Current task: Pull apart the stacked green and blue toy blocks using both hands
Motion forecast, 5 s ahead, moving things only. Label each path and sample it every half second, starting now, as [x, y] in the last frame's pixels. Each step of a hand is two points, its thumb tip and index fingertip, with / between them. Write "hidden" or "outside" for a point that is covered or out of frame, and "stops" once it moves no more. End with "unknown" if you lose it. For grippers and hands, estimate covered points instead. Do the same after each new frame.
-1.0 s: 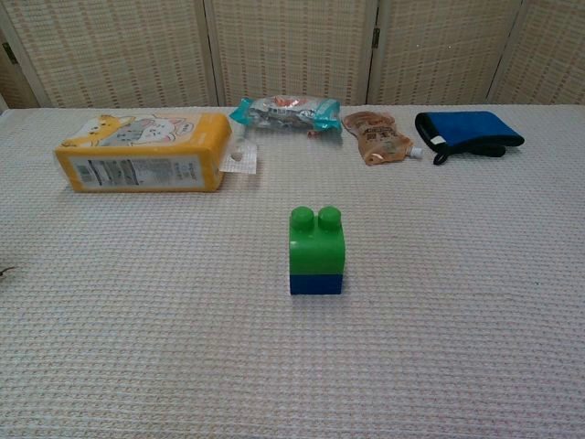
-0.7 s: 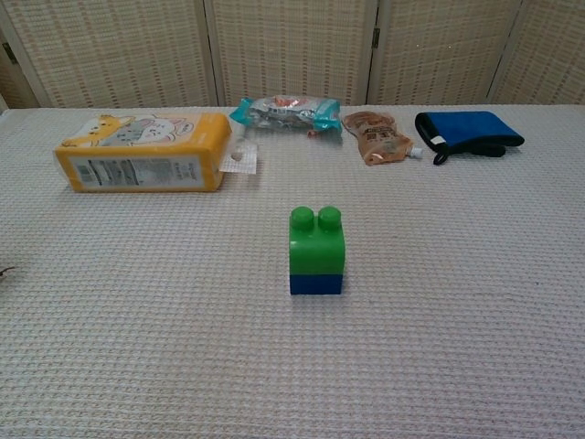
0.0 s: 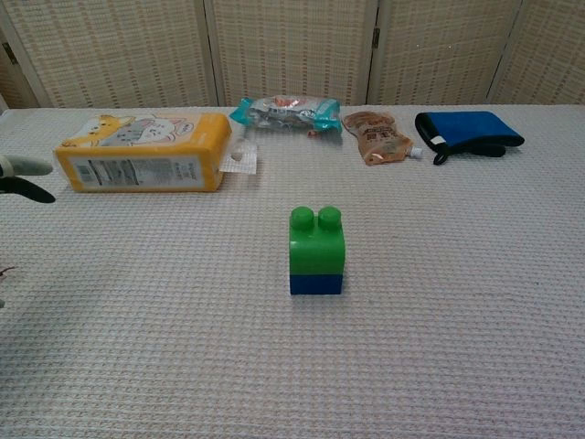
green toy block: [316, 241] [316, 241] [316, 241] [316, 241] [316, 241] [313, 235] [290, 209] [266, 170] [256, 150] [252, 148] [250, 147]
blue toy block: [315, 267] [315, 267] [315, 267] [315, 267] [315, 267] [312, 261] [295, 240] [279, 206] [271, 187] [266, 184] [264, 184]
left robot hand: [4, 304]/[52, 168] [168, 262]/[181, 147] [250, 280]/[259, 168] [291, 280]/[292, 180] [303, 273]/[303, 188] [303, 263]/[299, 202] [282, 238]/[272, 183] [257, 201]/[241, 142] [247, 182]/[233, 123] [244, 179]/[229, 122] [242, 178]/[227, 122]
right robot hand: outside outside outside outside outside outside outside [563, 231]/[506, 154] [381, 230]/[352, 180] [322, 220]/[304, 170] [299, 211]/[283, 159]

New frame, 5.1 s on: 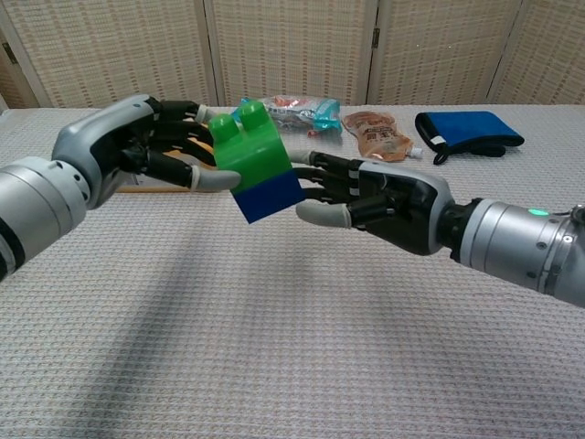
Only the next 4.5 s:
green toy block: [250, 147] [255, 145] [255, 141] [252, 118] [237, 104] [195, 201] [191, 242] [195, 264] [198, 270] [198, 271]
blue toy block: [264, 184] [271, 185] [271, 185] [272, 190] [298, 196] [391, 193] [432, 227] [436, 250] [434, 258] [434, 259]
left robot hand: [241, 178]/[227, 122] [245, 179]/[231, 120] [247, 175]/[231, 117] [245, 151]/[226, 95] [230, 137]/[211, 82] [185, 233]/[181, 170] [181, 271]/[181, 213] [184, 291]/[186, 235] [187, 268]/[190, 183] [71, 238]/[100, 125]
right robot hand: [296, 209]/[281, 156] [279, 206]/[270, 157] [266, 196]/[266, 155] [267, 204]/[270, 162] [295, 217]/[294, 168] [391, 220]/[377, 156] [435, 253]/[415, 196] [441, 275]/[416, 221] [452, 261]/[397, 199] [559, 209]/[490, 127]

